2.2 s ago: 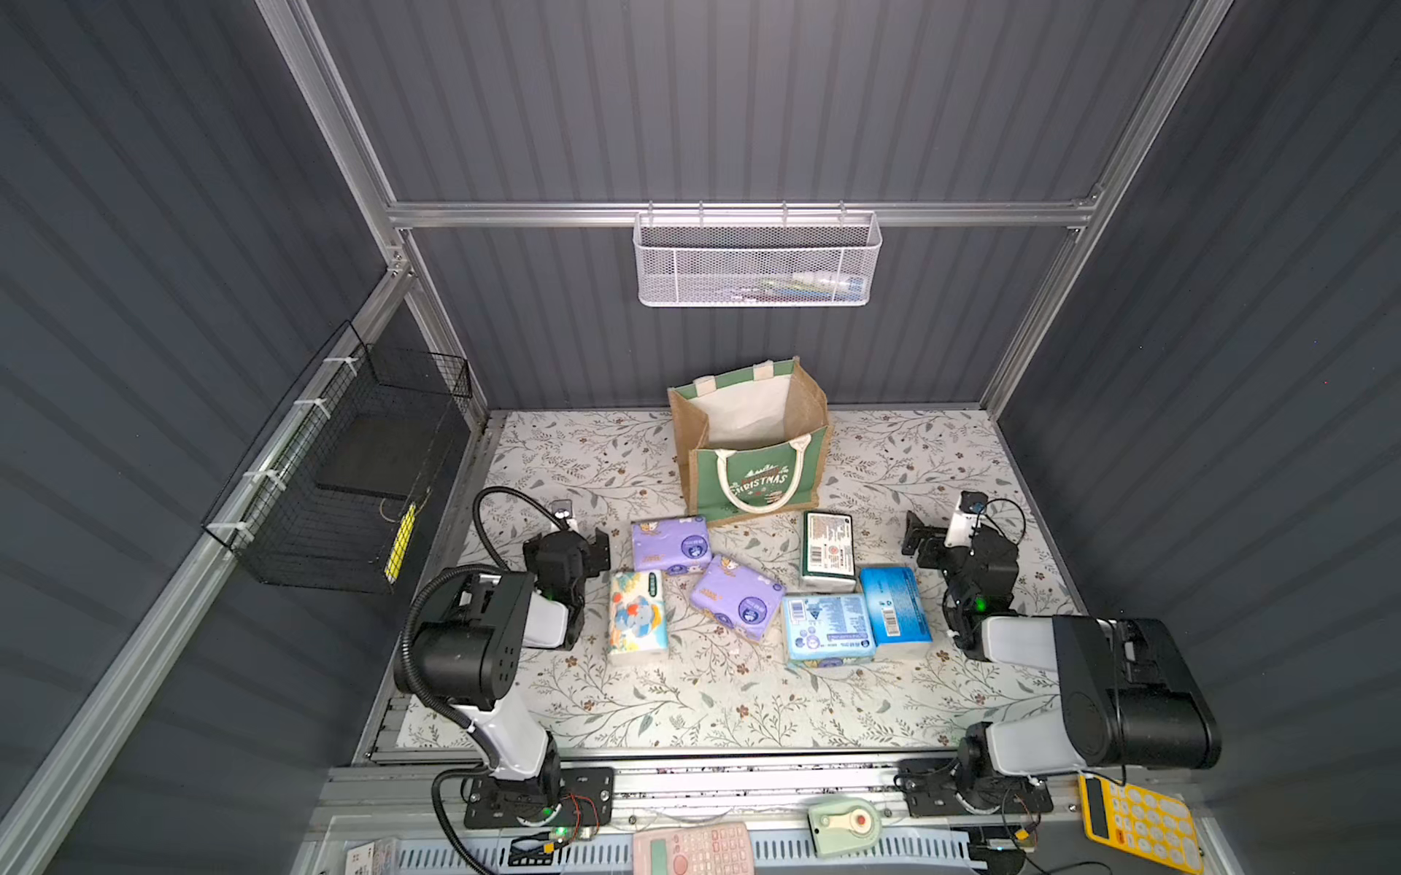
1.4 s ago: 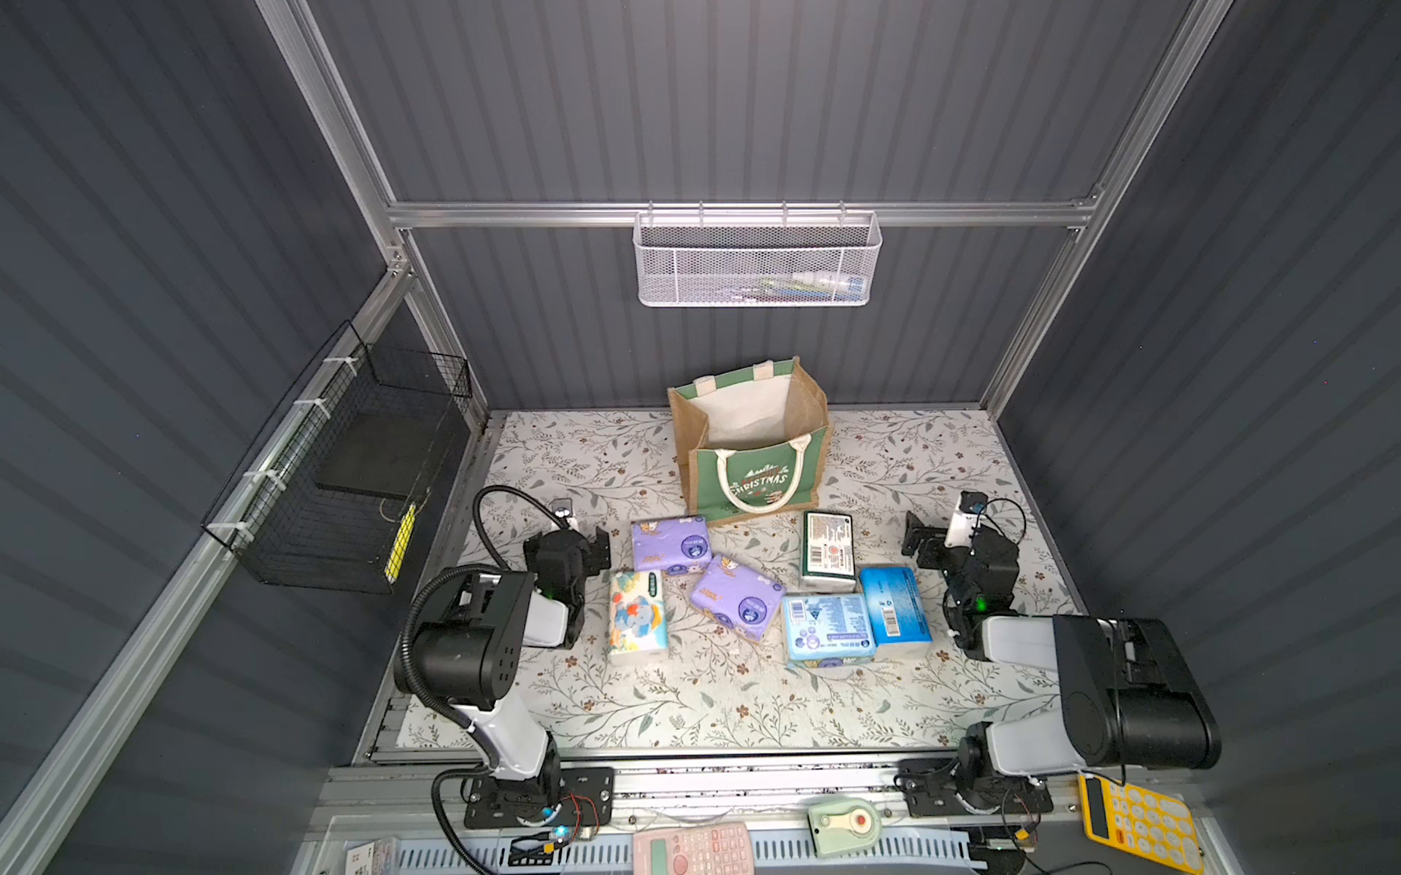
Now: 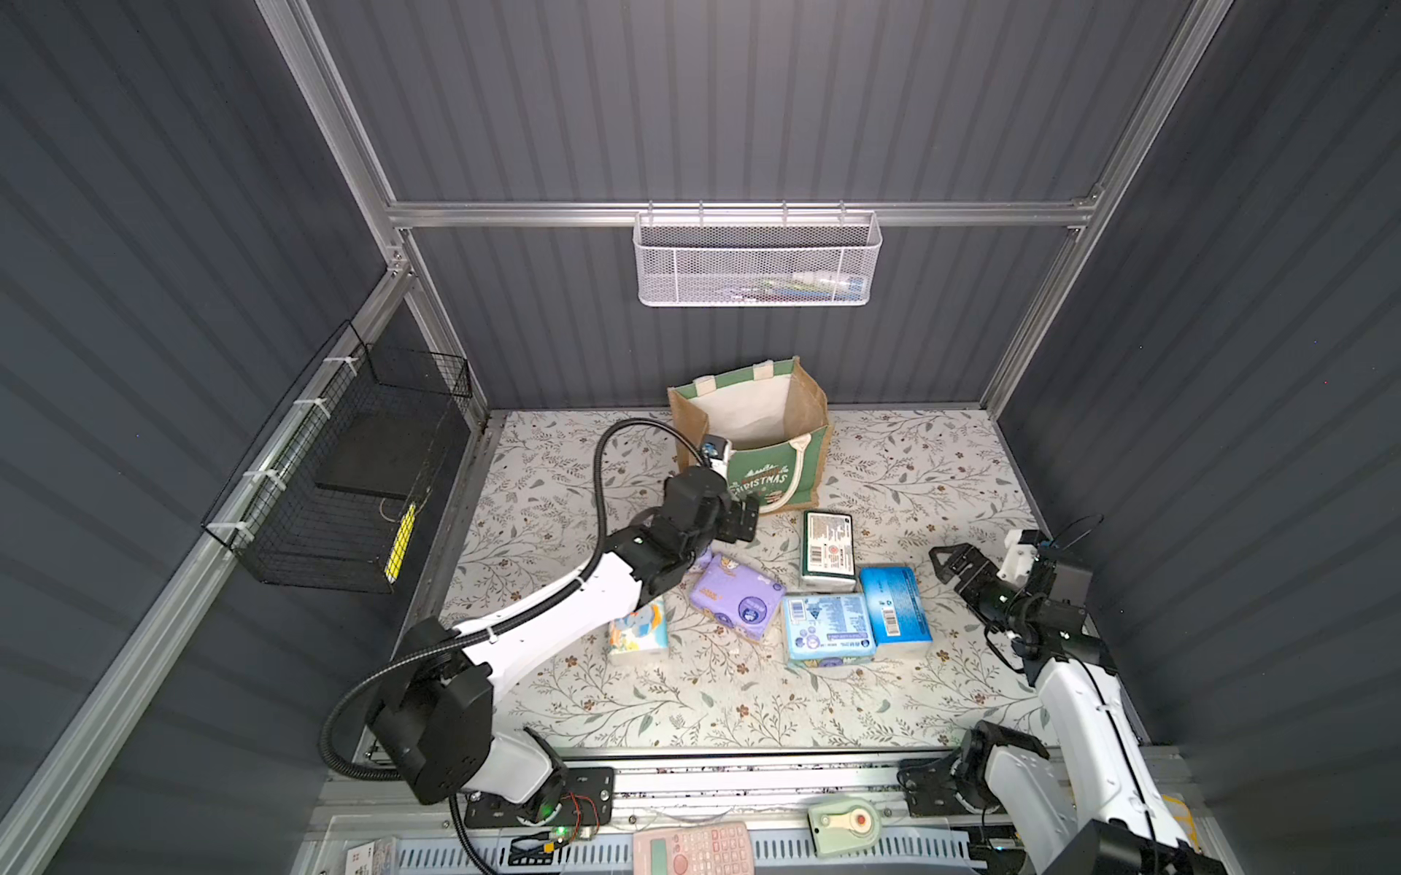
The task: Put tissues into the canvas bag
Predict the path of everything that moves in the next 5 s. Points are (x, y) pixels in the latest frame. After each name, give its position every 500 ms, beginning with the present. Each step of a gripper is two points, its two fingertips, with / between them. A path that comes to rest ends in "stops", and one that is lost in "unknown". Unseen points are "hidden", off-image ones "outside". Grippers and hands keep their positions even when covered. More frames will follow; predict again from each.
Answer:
bright blue tissue pack: (893, 604) (893, 604) (895, 605) (896, 606) (897, 606) (896, 597) (895, 591) (894, 591) (887, 583) stops
robot's left gripper: (697, 482)/(752, 495) (782, 543)/(834, 563) (835, 570)/(871, 587) (860, 596)/(889, 612) (871, 596)/(899, 610) (877, 582)/(903, 594) (865, 568)/(890, 578) (864, 573)/(890, 584) (854, 573)/(879, 582) (839, 569)/(864, 577) (832, 568)/(858, 575)
robot's right gripper: (935, 550)/(967, 581) (916, 570)/(941, 604) (903, 579)/(924, 610) (904, 584)/(924, 612) (907, 587)/(922, 611) (911, 578)/(922, 601) (924, 564)/(938, 592) (920, 569)/(935, 599) (907, 576)/(919, 603) (896, 570)/(906, 591) (905, 571)/(923, 595)

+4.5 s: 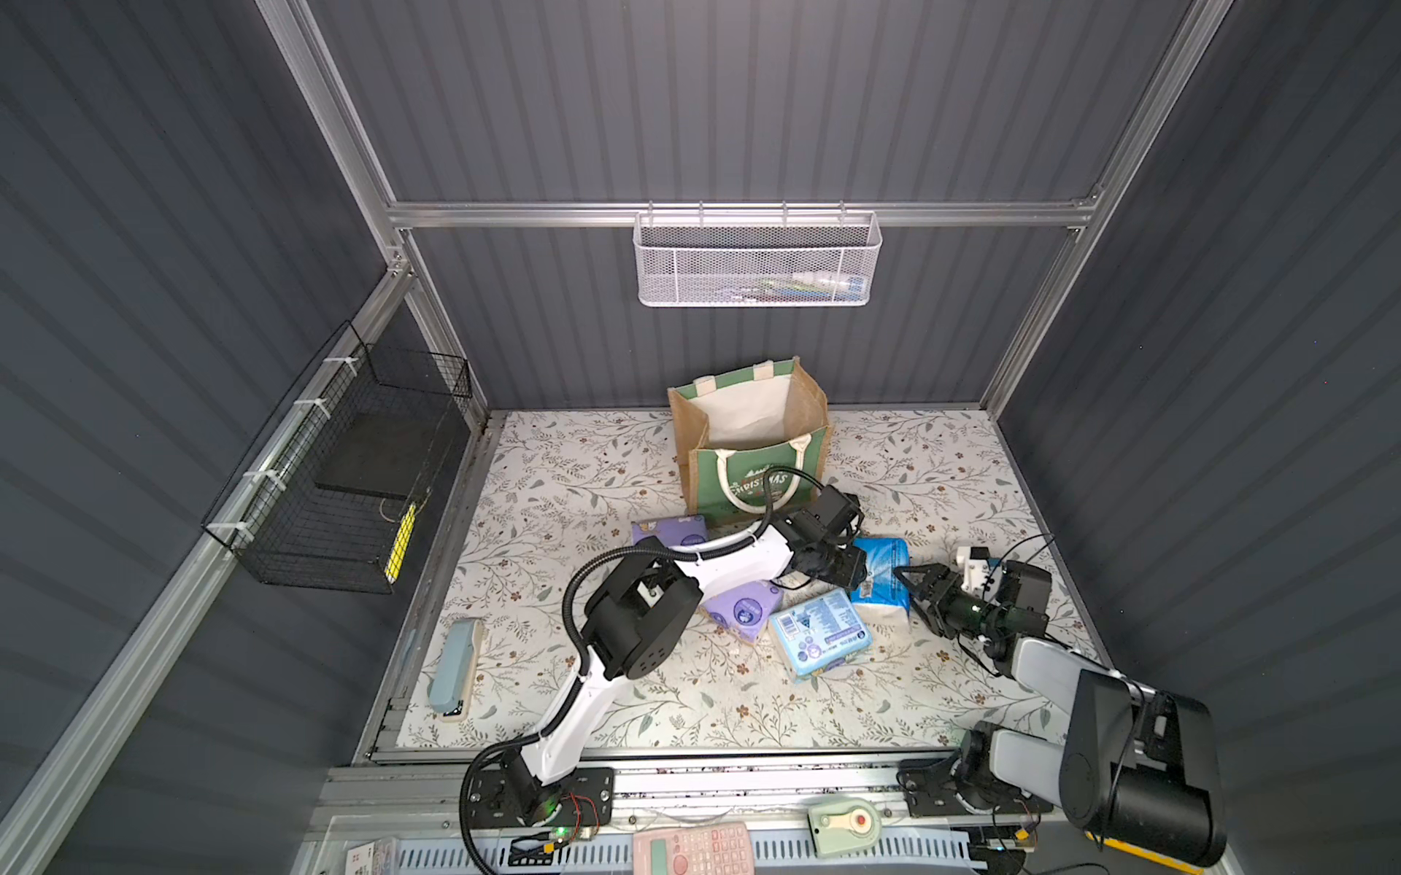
bright blue tissue pack: (880, 573) (885, 576) (889, 577) (889, 577) (888, 577) (887, 577) (885, 575) (886, 569) (888, 563) (900, 511) (888, 436)
robot's left gripper: (839, 569)/(864, 577) (832, 568)/(858, 575) (827, 573)/(853, 580) (838, 550)/(870, 557) (856, 570)/(886, 577) (849, 570)/(873, 573) (844, 570)/(868, 573) (842, 568)/(867, 570) (839, 565)/(870, 568) (836, 506)/(887, 519) (753, 442)/(810, 452)
robot's right gripper: (896, 570)/(906, 591) (905, 571)/(923, 595) (907, 571)/(923, 598) (911, 569)/(926, 595) (910, 570)/(924, 598) (903, 572)/(916, 599) (893, 569)/(903, 592) (895, 561)/(901, 577) (897, 559)/(904, 569) (916, 509)/(921, 517) (918, 432)/(919, 440)

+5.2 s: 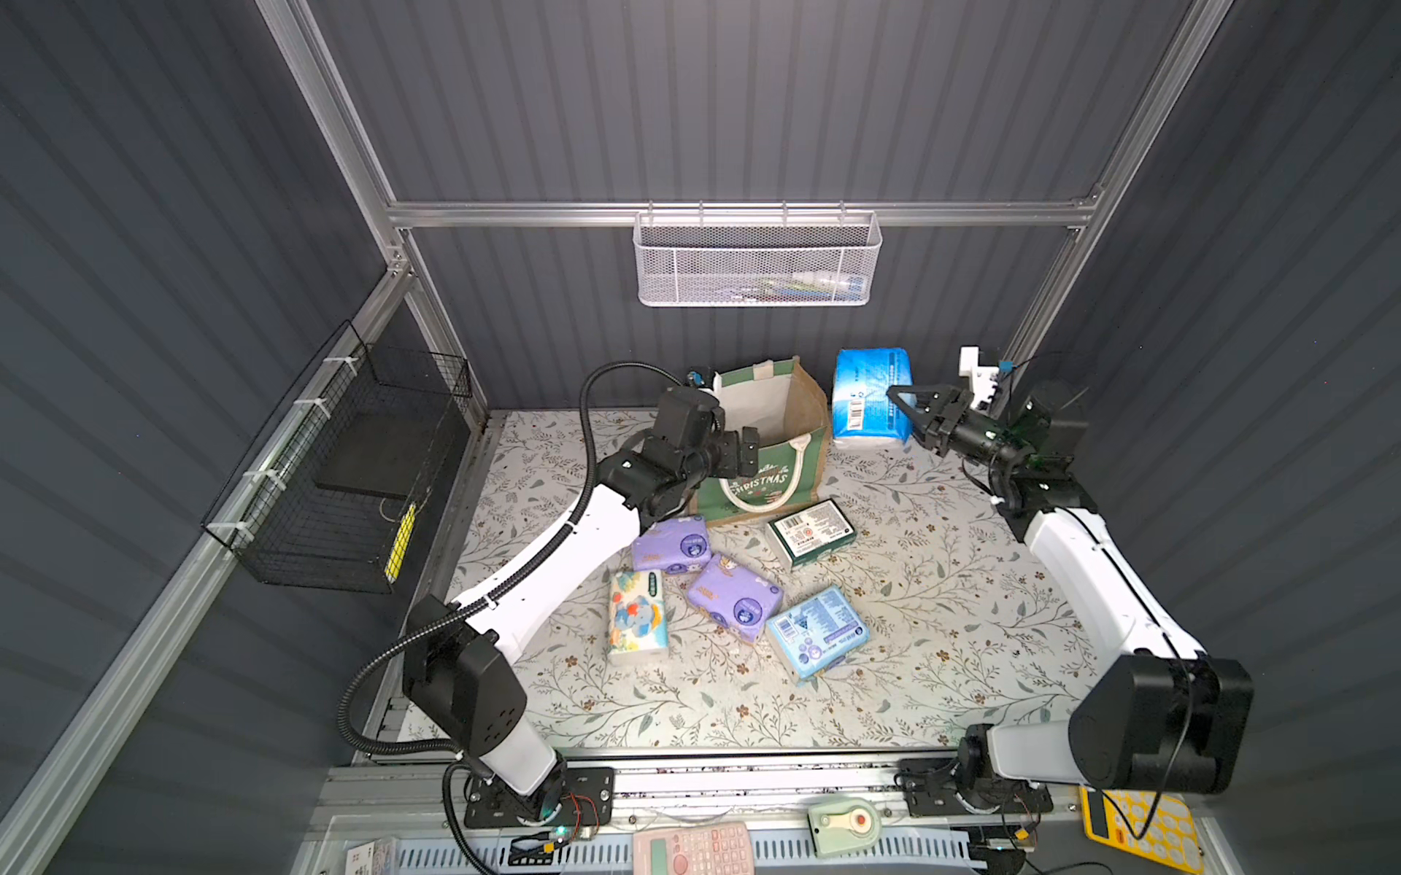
bright blue tissue pack: (871, 396) (808, 361) (803, 369) (818, 377) (831, 375) (829, 390) (822, 397) (821, 417) (829, 437) stops
green canvas tote bag: (751, 444) (751, 444) (754, 444) (759, 444) (791, 449) (799, 451) (797, 451) (798, 449) (814, 452) (834, 465) (843, 470)
robot's left gripper: (701, 437)/(758, 440) (666, 443)/(716, 438) (686, 428)/(724, 425) (716, 429)/(724, 428) (766, 427)/(772, 428) (765, 432)/(772, 433) (746, 435)/(759, 435) (758, 431)/(762, 431) (781, 427)/(782, 427) (791, 423)/(792, 422) (793, 425)/(794, 425)
robot's right gripper: (890, 395)/(891, 403) (824, 353)/(826, 361) (815, 360)/(819, 369) (831, 366)/(837, 374) (844, 368)/(850, 376) (839, 376)/(846, 383) (830, 385)/(838, 392) (822, 404)/(831, 410) (835, 429)/(844, 435) (855, 428)/(865, 436) (849, 413)/(857, 423)

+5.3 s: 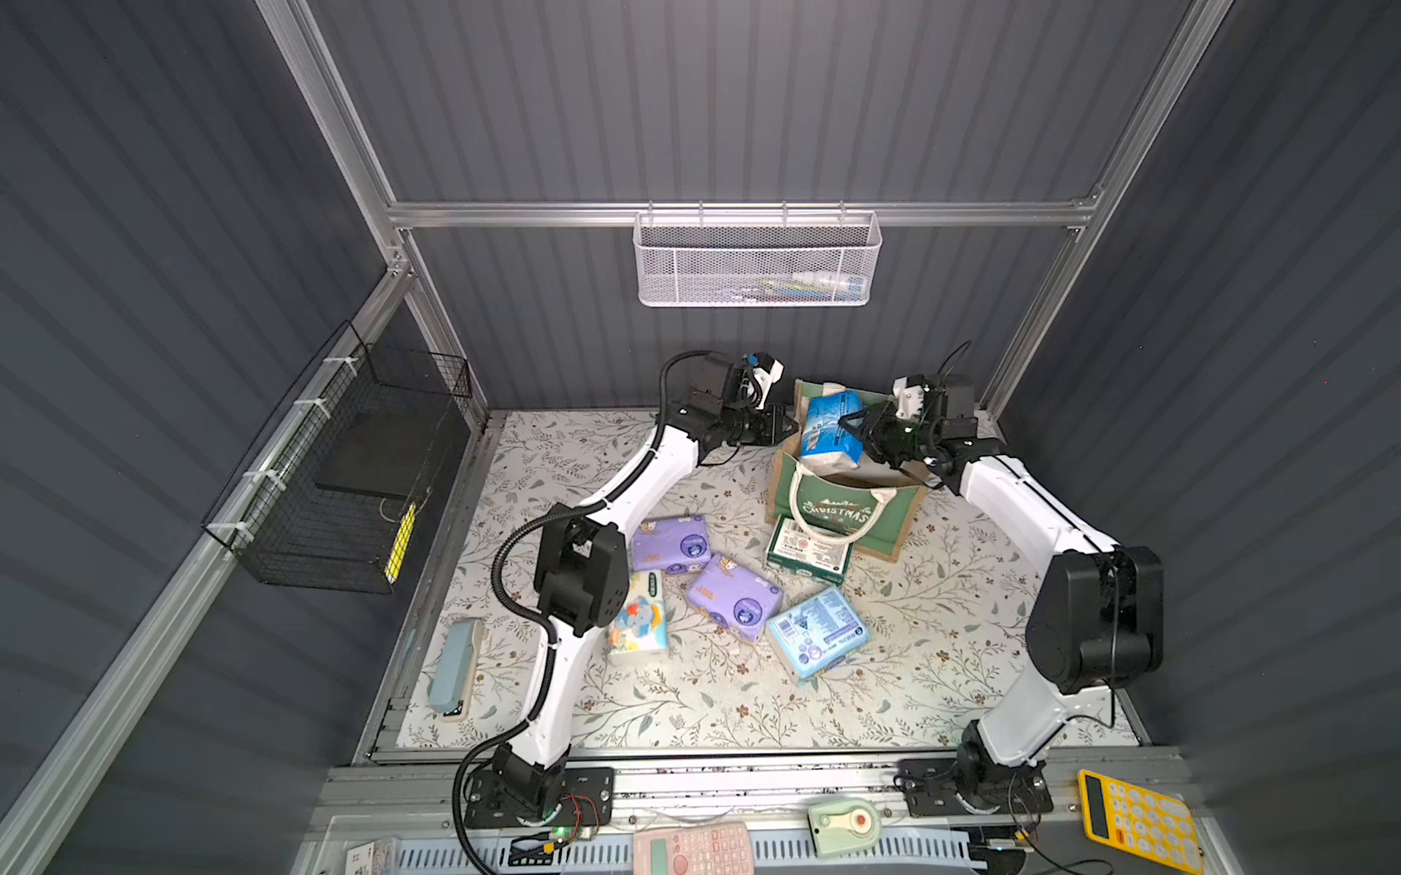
bright blue tissue pack: (832, 431) (826, 447) (821, 461) (819, 462) (824, 467) stops
robot's left gripper: (797, 427)/(797, 427) (796, 426)/(796, 426) (795, 425)/(795, 425) (795, 429)/(796, 429) (789, 427)/(791, 426) (751, 416)/(784, 415) (720, 404)/(770, 405) (742, 485)/(795, 497) (788, 573)/(835, 597) (797, 607)/(838, 629) (801, 616)/(833, 631)
robot's right gripper: (841, 418)/(849, 428) (829, 435)/(837, 444) (821, 453)/(829, 462) (814, 455)/(825, 466) (811, 450)/(835, 472) (833, 404)/(863, 426) (858, 401)/(895, 411) (887, 486)/(926, 499) (877, 585)/(902, 606) (841, 628)/(861, 649) (834, 622)/(848, 642)

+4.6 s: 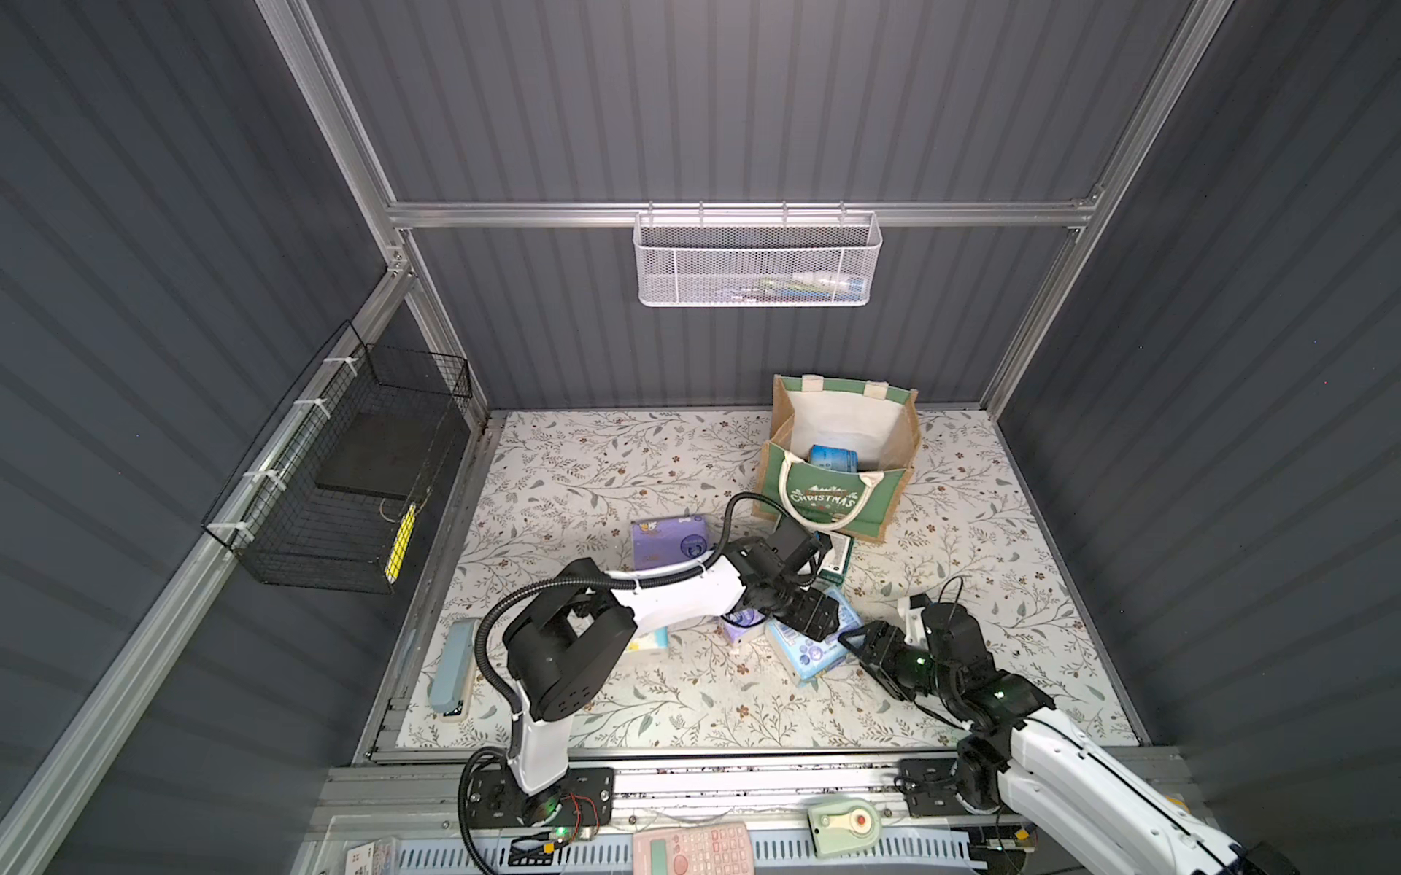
light blue tissue pack: (817, 632) (824, 630) (835, 629) (845, 628) (848, 627) (851, 626) (854, 626) (856, 624) (864, 619) (869, 610) (871, 597)
robot's left gripper: (798, 609)/(837, 629) (801, 616)/(833, 629) (815, 612)/(849, 622) (816, 603)/(851, 609) (815, 611)/(853, 614) (816, 618)/(854, 619) (827, 628)/(862, 625) (836, 630)/(864, 625) (848, 620)/(867, 615) (854, 612)/(868, 609) (856, 600)/(870, 598)
robot's right gripper: (840, 632)/(858, 653) (835, 616)/(848, 636) (859, 580)/(871, 601) (865, 598)/(884, 619) (865, 611)/(881, 626) (875, 613)/(887, 628) (875, 615)/(885, 628) (876, 613)/(884, 627) (878, 604)/(888, 623) (880, 586)/(900, 614) (887, 561)/(911, 580)

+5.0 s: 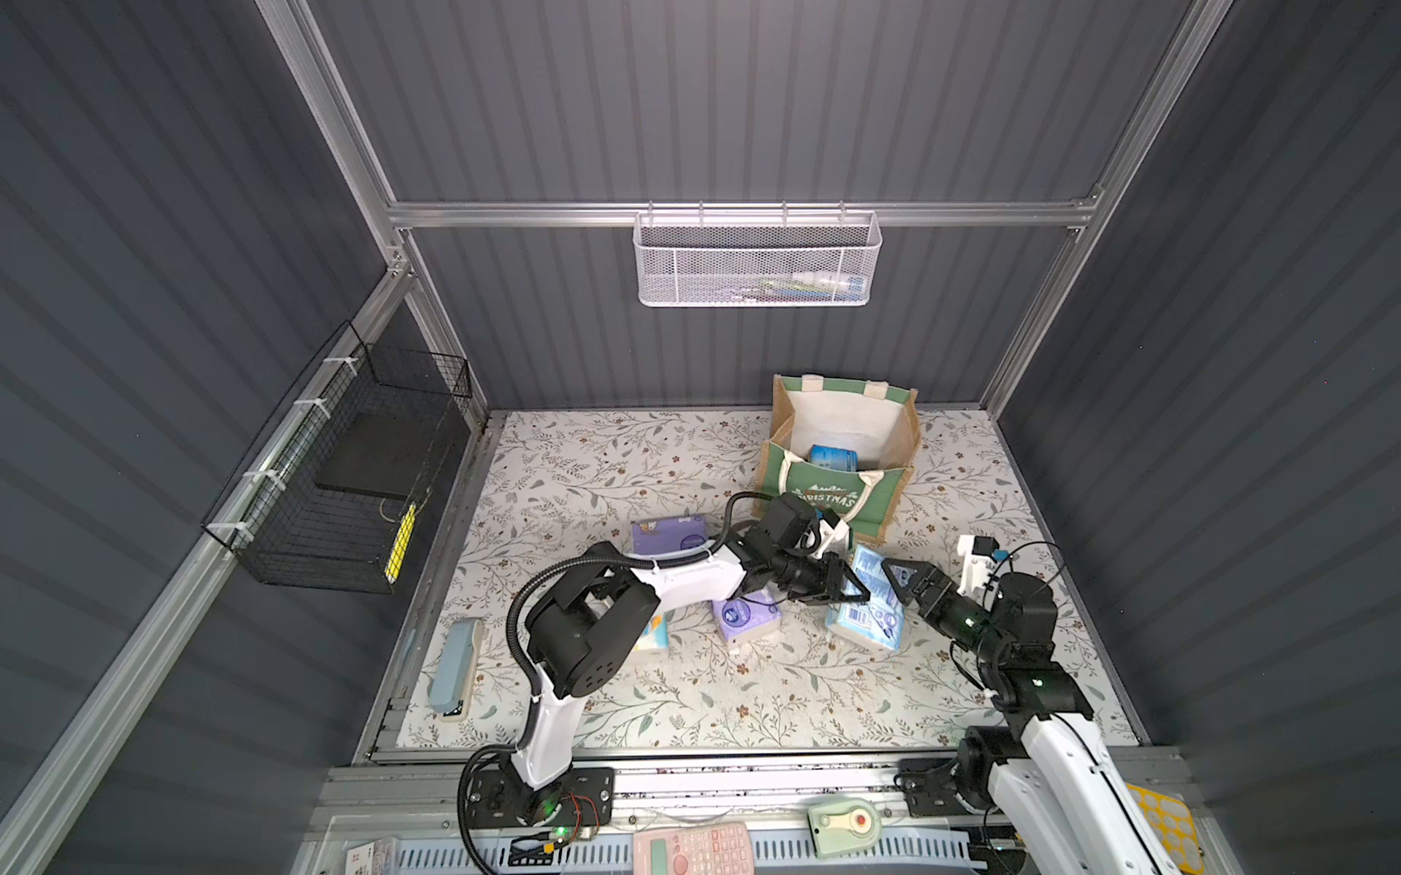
light blue tissue pack: (871, 597) (881, 564) (866, 486) (854, 439) (847, 414) (846, 398) (853, 411) (861, 426) (855, 441) (847, 459) (844, 469)
robot's left gripper: (856, 600)/(870, 598) (868, 566)/(881, 565) (849, 500)/(862, 499) (836, 419)/(850, 418) (833, 420)/(848, 420) (825, 403)/(840, 401) (834, 418)/(848, 415) (848, 427)/(862, 424) (839, 453)/(855, 450) (839, 471)/(859, 467) (828, 478)/(866, 473)
robot's right gripper: (887, 561)/(911, 580) (914, 528)/(942, 544) (932, 494)/(962, 512) (942, 451)/(972, 472) (932, 436)/(959, 453) (925, 438)/(954, 453) (917, 436)/(942, 448) (910, 439)/(925, 446) (908, 445)/(911, 446) (901, 454)/(901, 454) (897, 461)/(897, 461)

